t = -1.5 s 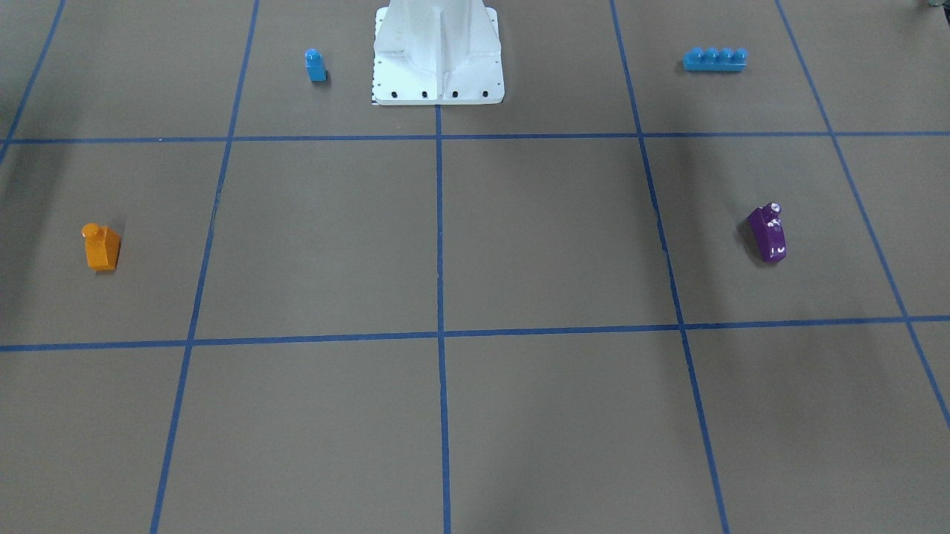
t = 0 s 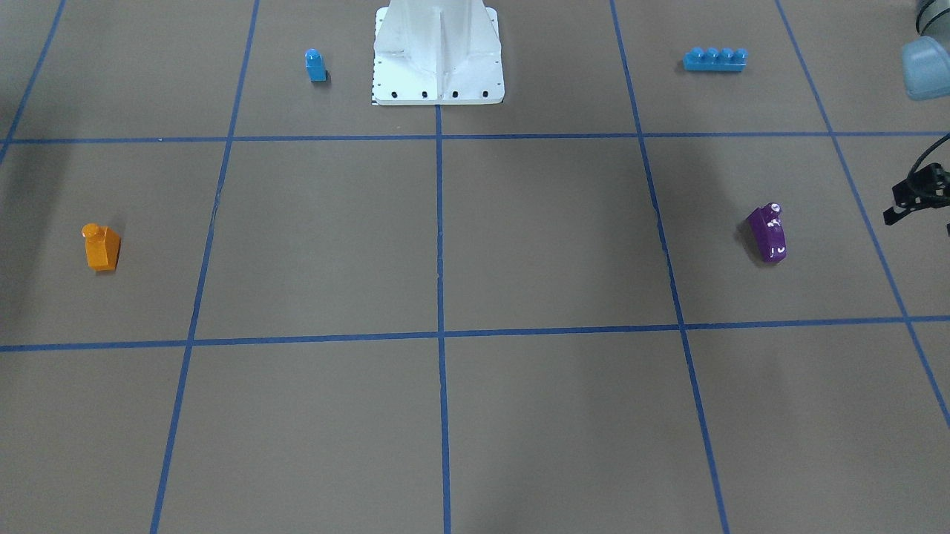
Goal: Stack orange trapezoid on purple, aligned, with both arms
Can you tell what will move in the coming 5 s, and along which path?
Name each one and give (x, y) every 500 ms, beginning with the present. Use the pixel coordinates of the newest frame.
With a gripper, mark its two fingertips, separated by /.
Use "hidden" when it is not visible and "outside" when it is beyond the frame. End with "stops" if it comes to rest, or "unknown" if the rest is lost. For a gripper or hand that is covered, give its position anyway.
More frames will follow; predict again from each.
purple trapezoid block: (767, 233) (767, 233) (767, 233) (767, 233) (766, 233) (755, 235) (743, 237) (661, 258) (570, 276) (507, 287) (447, 298)
robot's left gripper: (948, 235)/(889, 223) (847, 230)/(798, 228) (803, 221)/(758, 223) (793, 221)/(747, 224) (788, 222)/(747, 225) (769, 225)/(752, 226) (748, 226)/(731, 224) (671, 252)/(652, 247) (554, 266)/(534, 260) (488, 279)/(469, 273) (462, 285)/(444, 279)

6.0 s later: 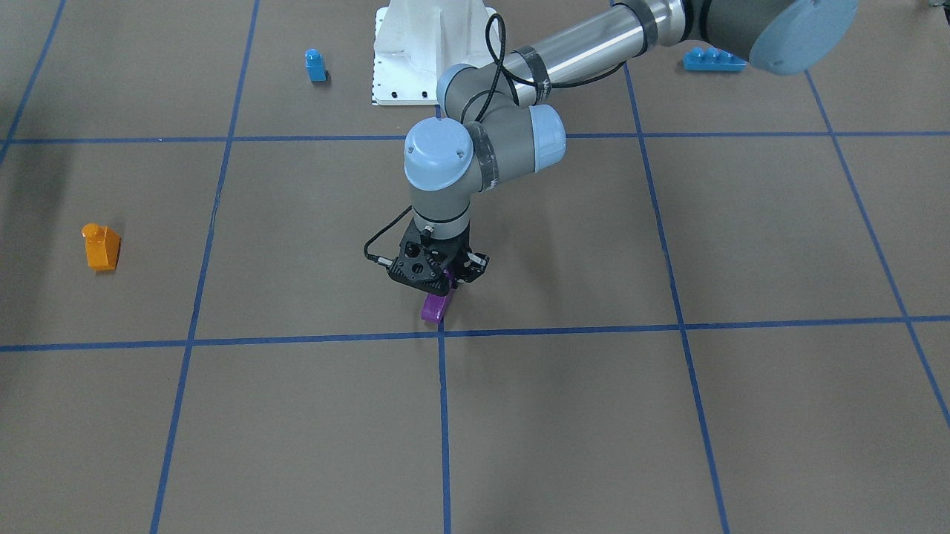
orange trapezoid block: (101, 248) (101, 248) (101, 248) (101, 248) (101, 248) (101, 248) (101, 248) (101, 248) (104, 246) (117, 239) (176, 238)
robot's left gripper: (455, 284)/(435, 277) (470, 291)/(420, 276) (483, 291)/(425, 275) (509, 259)/(445, 244) (529, 258)/(466, 245) (535, 259)/(474, 246) (537, 260)/(476, 247) (536, 259)/(475, 246) (538, 256)/(477, 243) (568, 248)/(507, 234) (650, 253)/(589, 237)
robot's right gripper: outside outside outside (56, 230)/outside (113, 230)/(59, 234) (125, 237)/(72, 240) (132, 239)/(83, 242) (130, 237)/(89, 239) (124, 237)/(104, 239) (143, 224)/(124, 226) (217, 230)/(197, 229)

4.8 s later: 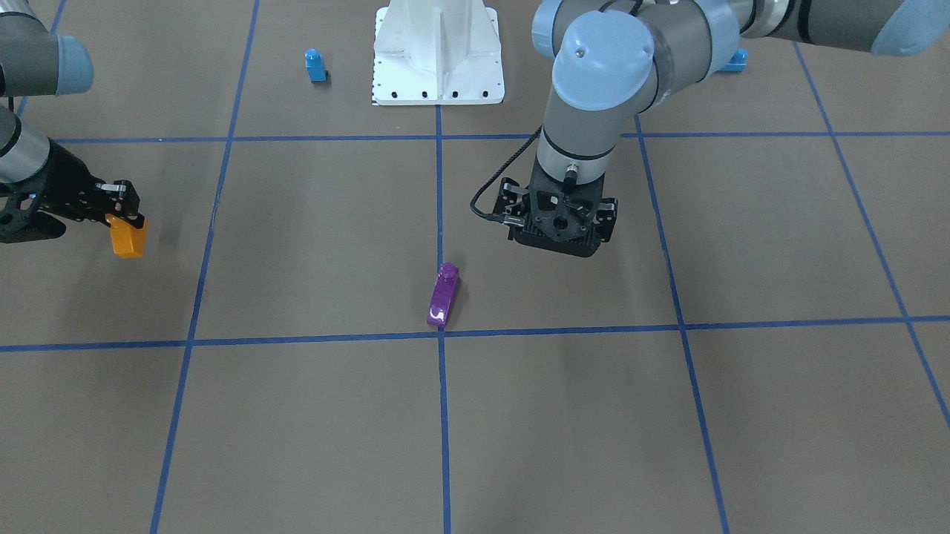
orange trapezoid block: (126, 234) (285, 246) (400, 256) (430, 263) (439, 267) (439, 269) (439, 271) (438, 279) stops
robot's left gripper: (616, 250)/(555, 235) (722, 258)/(659, 241) (807, 257)/(742, 239) (820, 256)/(755, 238) stops
robot's right gripper: (183, 228)/(164, 229) (315, 237)/(295, 233) (426, 247)/(406, 241) (454, 254)/(436, 246) (459, 265)/(441, 257) (459, 264)/(441, 257) (456, 268)/(438, 261) (454, 275)/(437, 267) (455, 276)/(437, 269) stops

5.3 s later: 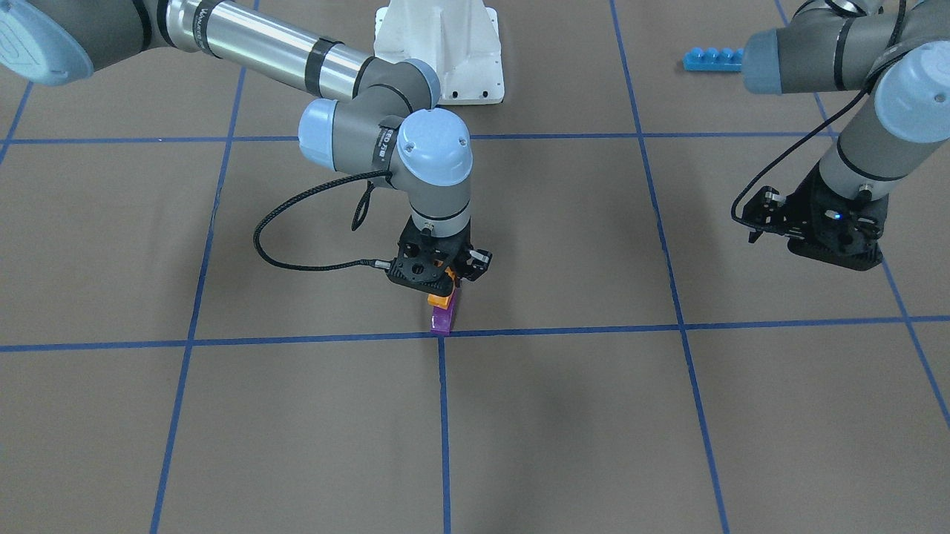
robot's left gripper: (818, 256)/(754, 239) (823, 255)/(758, 237) (890, 245)/(824, 225) outside/(932, 215) outside/(946, 200) outside outside stops
robot's right gripper: (459, 283)/(439, 277) (476, 282)/(424, 267) (379, 264)/(320, 254) (151, 276)/(83, 275) outside outside outside outside stops

